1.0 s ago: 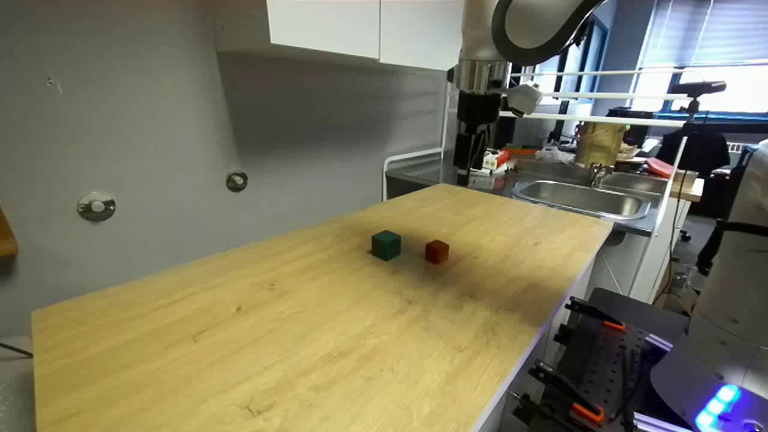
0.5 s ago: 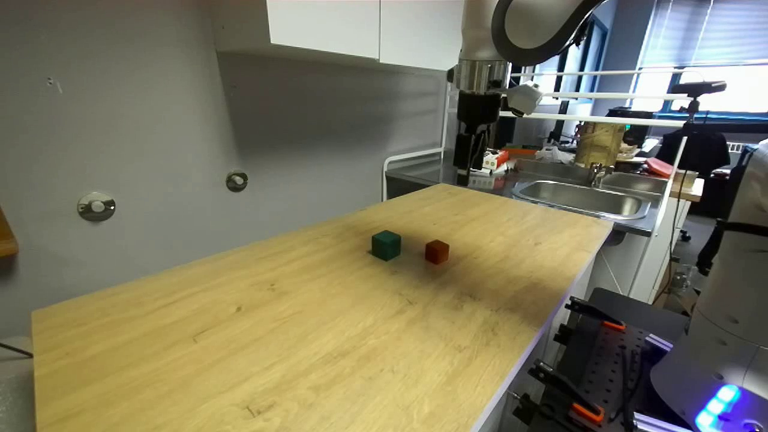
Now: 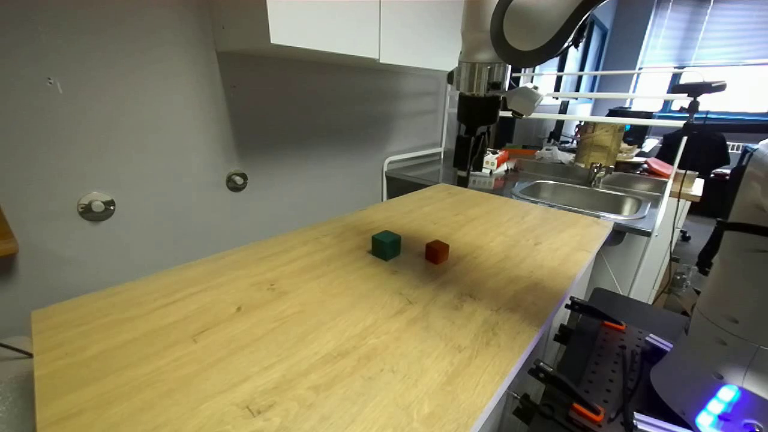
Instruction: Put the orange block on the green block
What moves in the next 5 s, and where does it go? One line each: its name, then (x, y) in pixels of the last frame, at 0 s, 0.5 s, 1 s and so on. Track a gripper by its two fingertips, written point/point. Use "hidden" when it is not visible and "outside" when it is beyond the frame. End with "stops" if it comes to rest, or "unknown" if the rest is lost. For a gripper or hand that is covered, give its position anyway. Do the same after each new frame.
orange block: (437, 252) (437, 252) (437, 252) (437, 252) (439, 252) (443, 248) (428, 212) (400, 201) (380, 212) (379, 222) (380, 224)
gripper: (476, 169)/(463, 184) (461, 186)/(445, 198) (445, 217)/(425, 225) (442, 243)/(421, 250) (439, 253)/(427, 257) (442, 249)/(431, 253) (426, 212)/(416, 218) (396, 190)/(386, 195) (379, 211)/(370, 217) (377, 222)/(367, 229) (377, 223)/(368, 229)

